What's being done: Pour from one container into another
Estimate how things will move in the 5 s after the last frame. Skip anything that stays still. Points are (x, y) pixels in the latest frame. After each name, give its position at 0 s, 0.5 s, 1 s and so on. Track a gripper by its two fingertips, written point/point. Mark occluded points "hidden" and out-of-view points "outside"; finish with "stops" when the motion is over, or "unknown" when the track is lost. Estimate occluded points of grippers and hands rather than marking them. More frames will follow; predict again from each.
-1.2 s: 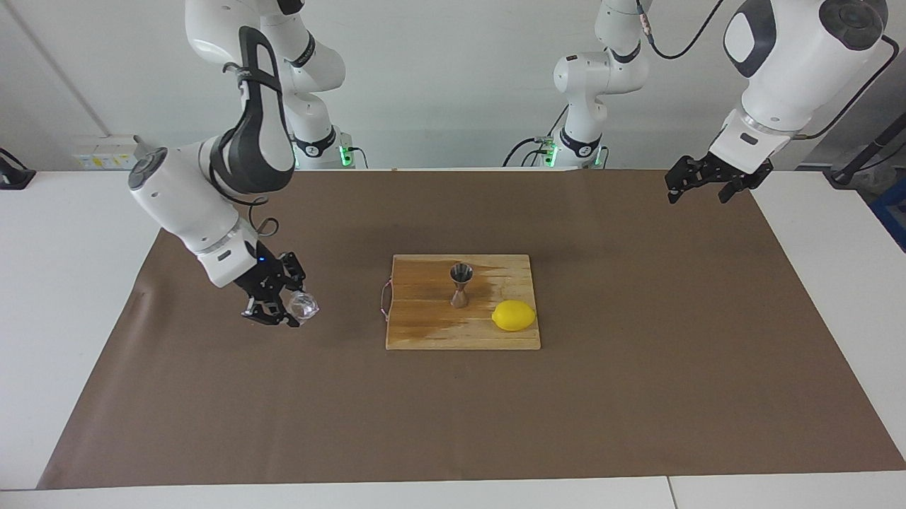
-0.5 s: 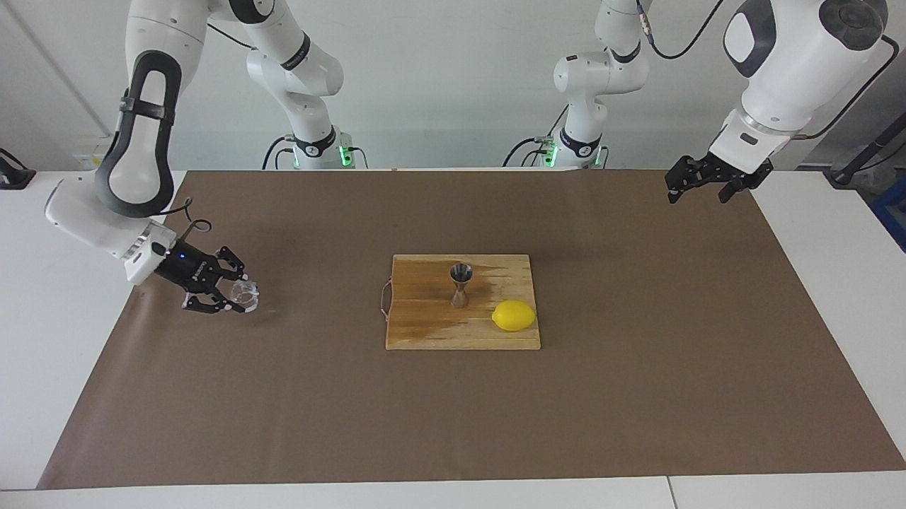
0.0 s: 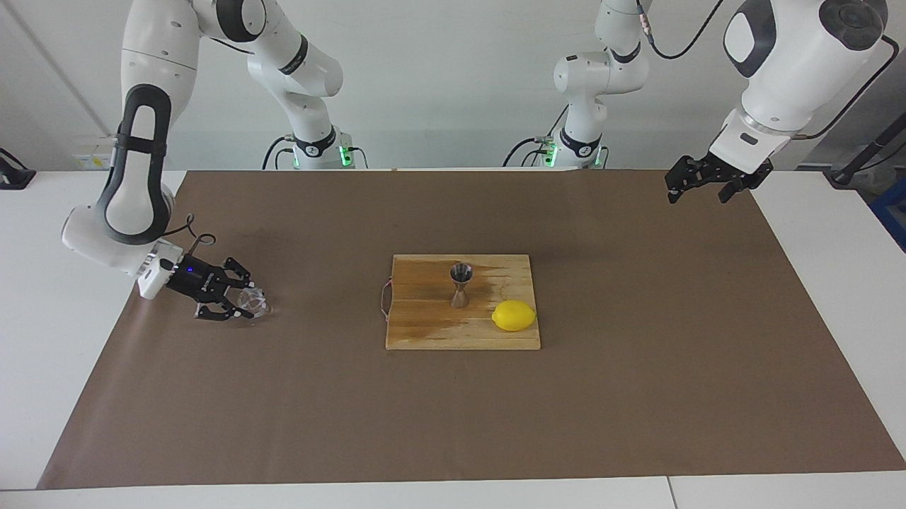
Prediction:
robot's right gripper: (253, 316)/(262, 297) (251, 313)/(260, 294) (247, 319)/(257, 301) (253, 318)/(262, 300) (257, 316)/(265, 298) (256, 318)/(267, 294) (250, 318)/(267, 282) (230, 304)/(258, 266) (215, 284)/(255, 263) (169, 241)/(218, 243) (147, 172)/(199, 179)

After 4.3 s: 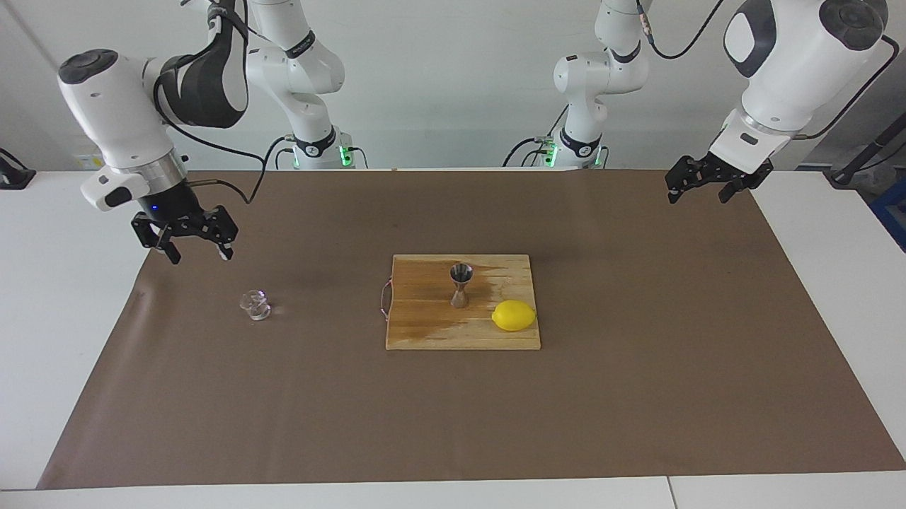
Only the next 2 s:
robot's right gripper: (178, 259)/(227, 256) (151, 191)/(202, 198) (154, 173)/(206, 178) (160, 173)/(216, 176) (177, 174)/(230, 174)

